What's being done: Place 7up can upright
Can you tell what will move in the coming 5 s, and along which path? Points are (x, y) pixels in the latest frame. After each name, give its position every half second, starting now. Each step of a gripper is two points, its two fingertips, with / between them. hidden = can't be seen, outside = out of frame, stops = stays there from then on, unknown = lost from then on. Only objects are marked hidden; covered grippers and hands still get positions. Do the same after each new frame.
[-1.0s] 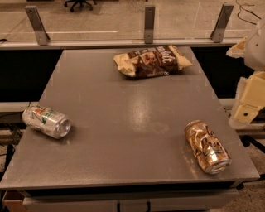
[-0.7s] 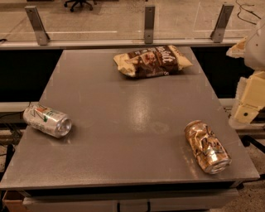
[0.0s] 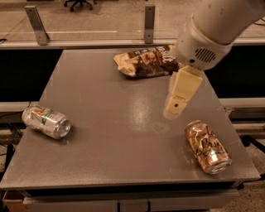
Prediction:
silver 7up can: (46, 123) (48, 121) (47, 122) (46, 123) (47, 122) (48, 121) (48, 121) (49, 120) (51, 116) (63, 96) (71, 76)
robot gripper: (170, 116)/(171, 52) (119, 114)/(129, 53) (75, 115)/(94, 57) (48, 123)/(82, 71) (32, 130)/(79, 82) (25, 133)/(72, 89) (29, 133)/(65, 98) (33, 133)/(58, 107) (37, 127)/(58, 105) (46, 106)/(66, 86) (53, 83)/(69, 65)

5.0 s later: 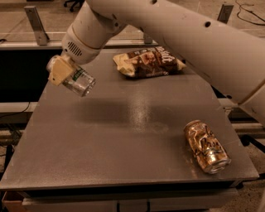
silver 7up can: (71, 76) (79, 71) (86, 66) (91, 69) (92, 72) (95, 78) (102, 87) (109, 94) (116, 99) (120, 100) (123, 100)
robot gripper: (53, 83)/(69, 65) (62, 78)/(75, 58) (72, 74)/(80, 51) (79, 77)/(83, 53) (80, 81)/(84, 55) (84, 87)/(89, 61) (92, 96)/(98, 70) (99, 103)/(106, 77) (106, 107)/(113, 82) (112, 108)/(120, 82) (118, 110)/(125, 84)

